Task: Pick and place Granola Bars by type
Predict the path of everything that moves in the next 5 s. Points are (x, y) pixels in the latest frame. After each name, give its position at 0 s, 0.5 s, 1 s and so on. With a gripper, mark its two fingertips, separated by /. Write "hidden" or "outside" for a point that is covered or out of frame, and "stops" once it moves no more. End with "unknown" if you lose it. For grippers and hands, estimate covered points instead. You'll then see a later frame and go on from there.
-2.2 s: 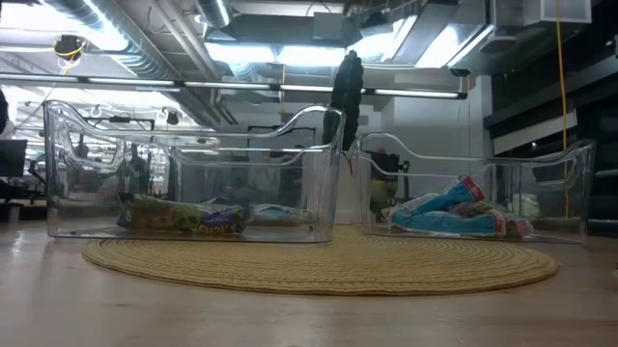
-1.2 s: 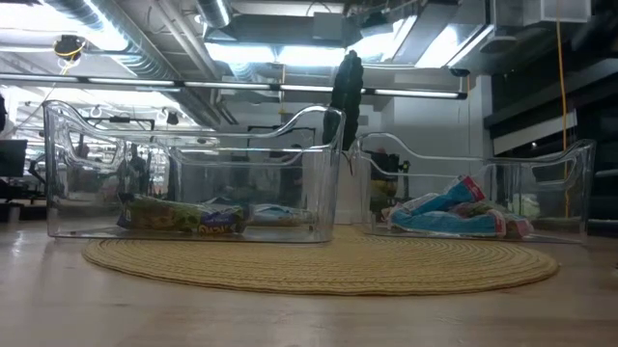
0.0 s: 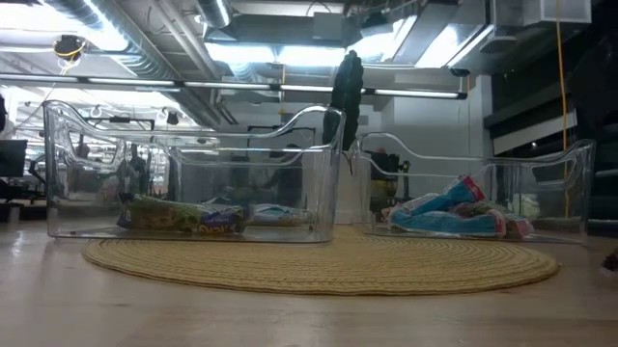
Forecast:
green and purple granola bar: (614, 261) hidden hidden hidden hidden hidden hidden hidden hidden (216, 44) (226, 122)
robot's left gripper: outside outside outside outside outside outside outside outside outside (240, 56)/(239, 55) (229, 101)/(224, 95)

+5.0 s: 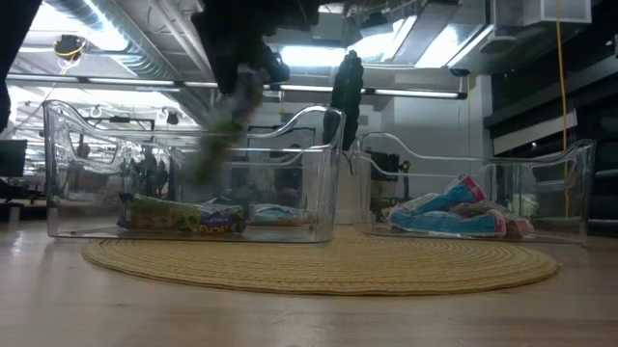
green and purple granola bar: (227, 127) (273, 193) (273, 212) (274, 218) stops
robot's left gripper: (230, 102)/(224, 95) (229, 51)/(219, 35) outside outside (159, 54)/(159, 54) (157, 93)/(157, 92) stops
robot's right gripper: outside outside outside (494, 32)/(493, 33) (508, 36)/(507, 37) (519, 17)/(519, 17) (578, 6)/(578, 6) (491, 80)/(491, 80) (483, 89)/(483, 90) stops

